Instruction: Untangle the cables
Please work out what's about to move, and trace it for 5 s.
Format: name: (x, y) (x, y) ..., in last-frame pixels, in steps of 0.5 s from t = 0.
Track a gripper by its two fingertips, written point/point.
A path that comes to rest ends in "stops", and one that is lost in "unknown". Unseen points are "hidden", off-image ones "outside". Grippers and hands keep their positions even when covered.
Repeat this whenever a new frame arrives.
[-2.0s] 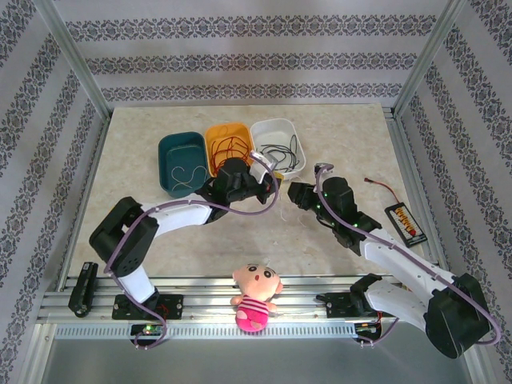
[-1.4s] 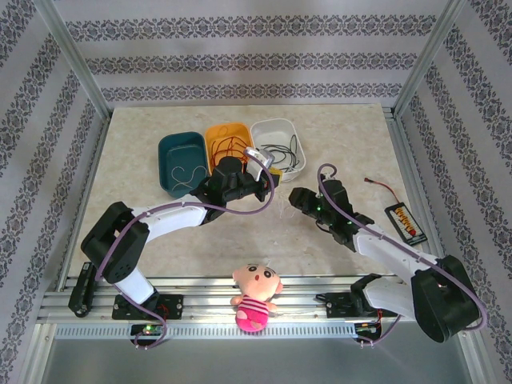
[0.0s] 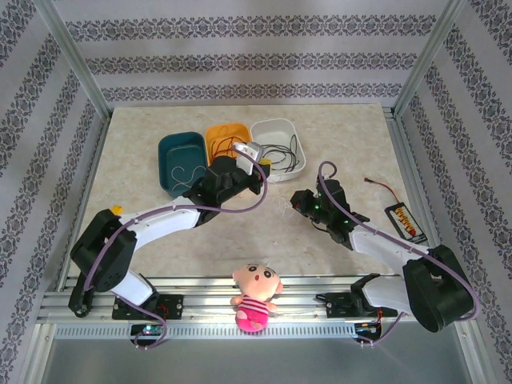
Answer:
long white cable: (279, 194) (276, 189) (255, 170) (229, 150) (189, 130) (185, 149) (185, 164) stops
short thin white cable: (286, 207) (294, 206) (270, 201) (251, 196) (251, 196) (251, 196) (251, 196) (251, 196) (251, 196) (253, 199) (255, 204)
robot's left gripper: (270, 162)/(270, 162) (253, 164)/(253, 164) (230, 148)/(230, 148) (216, 126)/(216, 126) (169, 108)/(169, 108) (171, 132)/(171, 132) (174, 150)/(174, 150) (166, 155)/(183, 158) (187, 155)/(204, 158) (249, 183)/(262, 190) (255, 186)/(265, 192)
robot's right gripper: (292, 197)/(292, 197) (303, 191)/(303, 191) (308, 201)/(315, 207) (287, 202)/(297, 205) (261, 196)/(275, 197) (262, 196)/(278, 196) (272, 188)/(290, 190) (279, 186)/(303, 188) (289, 184)/(317, 189) (320, 186)/(346, 200) (326, 192)/(351, 206)

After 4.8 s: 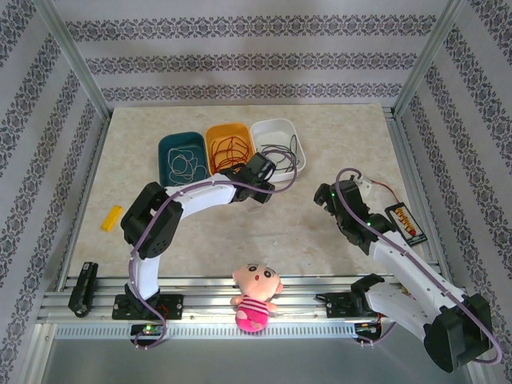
short thin white cable: (255, 203) (255, 204) (254, 205) (256, 202) (257, 198) (237, 186) (217, 173) (197, 160) (192, 169) (189, 171) (187, 169)
robot's left gripper: (255, 184)/(266, 190) (255, 190)/(263, 195) (252, 195)/(259, 200) (257, 199)/(257, 199) (262, 195)/(262, 195) (263, 173)/(263, 174) (224, 145)/(224, 145) (193, 145)/(193, 145) (184, 161)/(184, 161) (179, 163)/(189, 163) (153, 176)/(182, 174)

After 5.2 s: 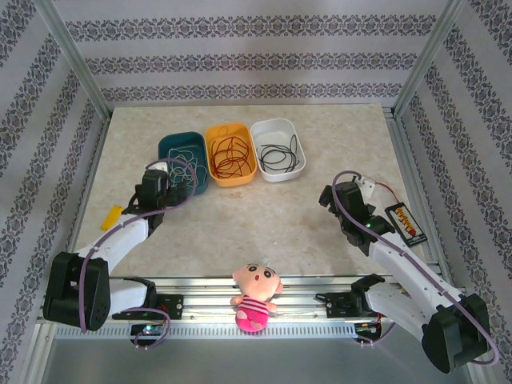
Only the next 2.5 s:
robot's right gripper: (331, 191)/(358, 204) (342, 190)/(371, 201) (344, 176)/(375, 185) (343, 170)/(372, 175) (346, 165)/(376, 170) (335, 181)/(362, 183)

